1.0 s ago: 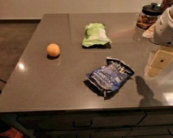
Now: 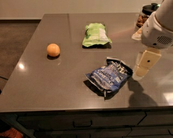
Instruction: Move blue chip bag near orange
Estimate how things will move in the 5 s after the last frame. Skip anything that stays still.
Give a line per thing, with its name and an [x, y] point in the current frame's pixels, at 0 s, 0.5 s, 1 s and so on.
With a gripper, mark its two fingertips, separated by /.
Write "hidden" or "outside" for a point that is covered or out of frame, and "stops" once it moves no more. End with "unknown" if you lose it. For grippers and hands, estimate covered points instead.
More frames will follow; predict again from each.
blue chip bag: [110, 76] [110, 76] [110, 76] [109, 76] [108, 77] [104, 75] [94, 68] [85, 63] [76, 57] [72, 56] [70, 57]
robot gripper: [137, 79]/[133, 38] [125, 83]/[120, 46] [117, 87]/[112, 53] [112, 87]/[107, 60] [107, 82]/[104, 66] [100, 75]/[99, 68] [91, 66]/[89, 61] [82, 60]/[81, 55] [74, 54]/[73, 49] [70, 53]/[69, 49] [68, 55]/[67, 50]

